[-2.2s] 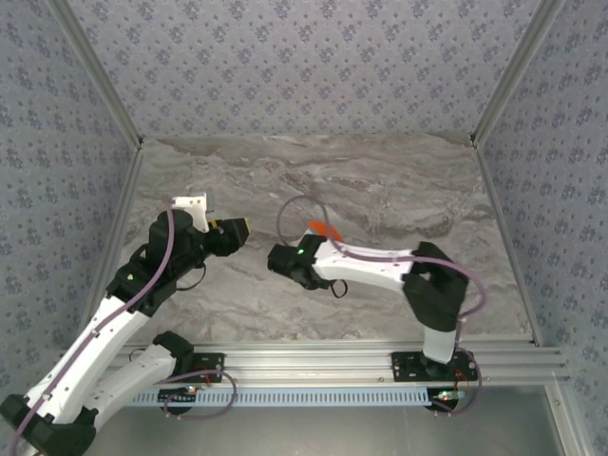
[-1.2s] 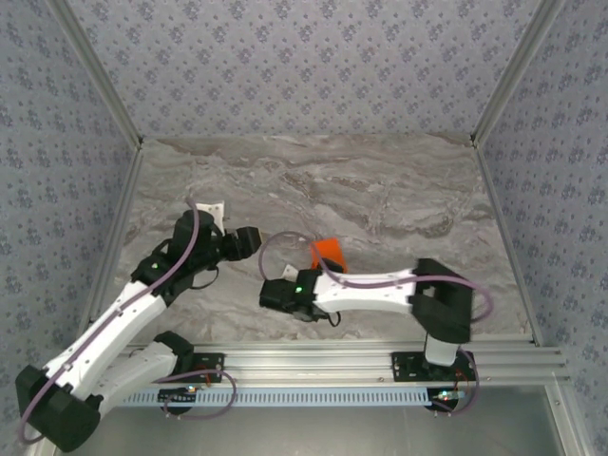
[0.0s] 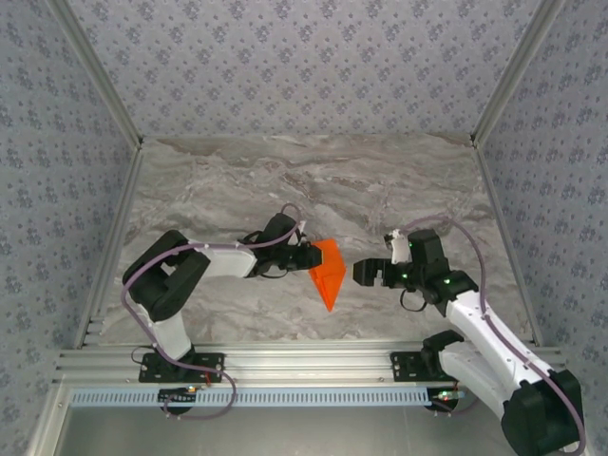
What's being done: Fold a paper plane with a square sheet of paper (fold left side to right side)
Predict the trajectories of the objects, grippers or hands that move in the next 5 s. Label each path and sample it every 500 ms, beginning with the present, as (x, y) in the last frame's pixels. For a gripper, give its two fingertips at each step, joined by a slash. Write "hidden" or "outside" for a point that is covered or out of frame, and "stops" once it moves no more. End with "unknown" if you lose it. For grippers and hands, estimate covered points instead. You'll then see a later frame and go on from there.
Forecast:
robot's left gripper: (318, 260)/(322, 259) (314, 260)/(314, 260) (318, 257)/(318, 257) (316, 256)/(316, 256) (300, 256)/(310, 254) (310, 282)/(324, 290) (321, 286)/(339, 297) (320, 287)/(337, 299) (320, 290)/(330, 298) (322, 294)/(329, 300) (323, 298)/(328, 301)
robot's right gripper: (352, 271)/(376, 271) (338, 263)/(352, 266) (329, 254)/(337, 258) (334, 255)/(334, 255) (338, 258)/(338, 258) stops

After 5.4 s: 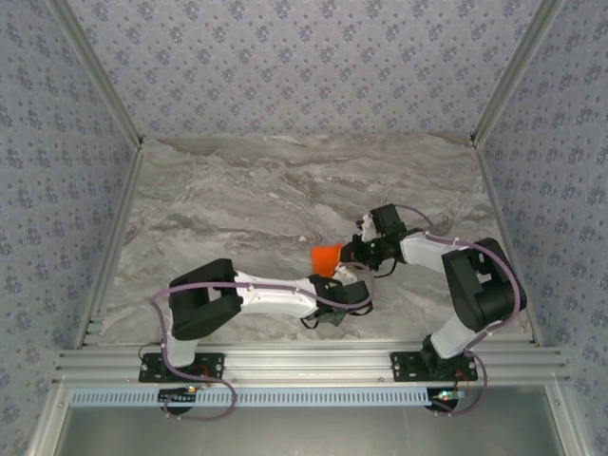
robot's left gripper: (325, 299)/(328, 301) (324, 295)/(326, 296) (320, 292)/(322, 292) (325, 286)/(326, 286) (325, 288)/(325, 288) (326, 286)/(326, 286) (326, 286)/(326, 286) (321, 283)/(326, 281) (310, 264)/(315, 260) (317, 260)/(321, 256) (321, 259)/(323, 256)
robot's right gripper: (338, 261)/(339, 261) (345, 238)/(359, 243) (351, 263)/(368, 268) (333, 267)/(348, 271) (329, 263)/(340, 267) (327, 261)/(337, 265) stops

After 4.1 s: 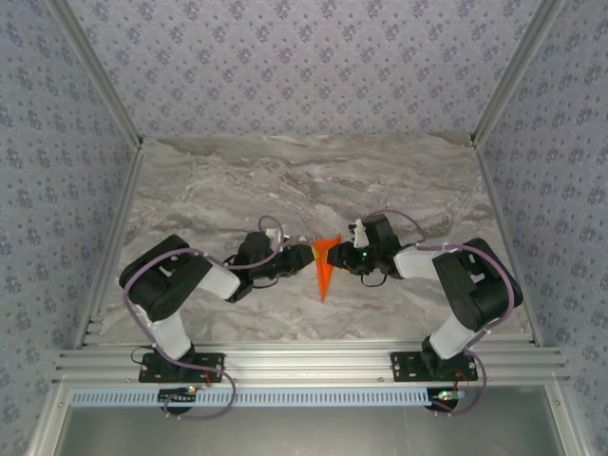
robot's right gripper: (325, 260)/(334, 264) (325, 260)/(334, 264) (325, 260)/(334, 264) (332, 249)/(344, 255) (326, 237)/(345, 248) (317, 237)/(338, 249) (314, 238)/(337, 249) (311, 242)/(337, 250) stops

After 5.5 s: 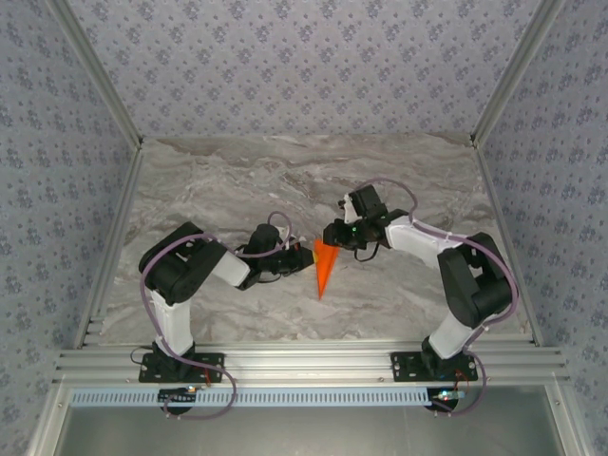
robot's left gripper: (316, 259)/(316, 259) (316, 259)/(316, 259) (316, 259)/(316, 259) (316, 259)/(316, 259) (308, 259)/(312, 257) (327, 278)/(331, 277) (324, 280)/(329, 279) (320, 283)/(325, 282) (319, 285)/(321, 285) stops
robot's right gripper: (324, 241)/(331, 242) (324, 253)/(329, 254) (326, 255)/(331, 256) (328, 258)/(333, 259) (329, 258)/(333, 259) (329, 258)/(333, 259) (329, 258)/(333, 259) (329, 258)/(333, 259) (333, 257)/(337, 258) (331, 266)/(333, 267) (322, 269)/(323, 269)

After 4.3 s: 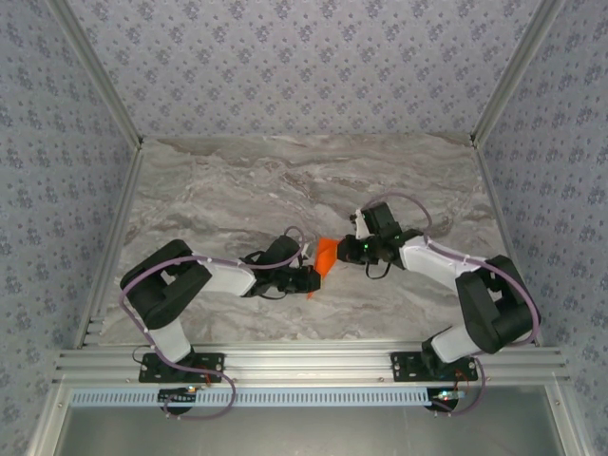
robot's right gripper: (337, 255)/(339, 255) (324, 270)/(325, 270) (323, 269)/(324, 269) (326, 266)/(328, 267) (330, 260)/(332, 261) (337, 250)/(339, 251) (347, 235)/(349, 235) (356, 221)/(358, 222) (325, 257)/(327, 257) stops

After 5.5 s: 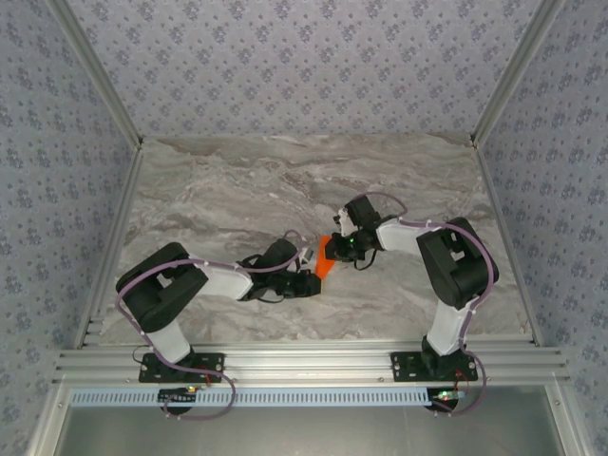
orange paper: (326, 258) (326, 258) (326, 258) (326, 258) (327, 258) (331, 256) (332, 255) (330, 255) (328, 257) (340, 266) (342, 269)
robot's left gripper: (318, 290)/(321, 290) (312, 296)/(314, 296) (330, 275)/(332, 274) (324, 282)/(327, 281) (314, 290)/(316, 290) (296, 294)/(300, 294) (281, 268)/(291, 268) (275, 267)/(286, 266) (267, 265)/(280, 265) (257, 265)/(274, 265) (256, 265)/(274, 265)
robot's right gripper: (326, 257)/(328, 258) (327, 257)/(329, 258) (327, 257)/(329, 258) (327, 257)/(329, 258) (327, 258)/(330, 258) (331, 237)/(342, 238) (323, 248)/(349, 251) (334, 260)/(343, 262) (334, 249)/(334, 249) (357, 265)/(370, 267) (333, 281)/(352, 279)

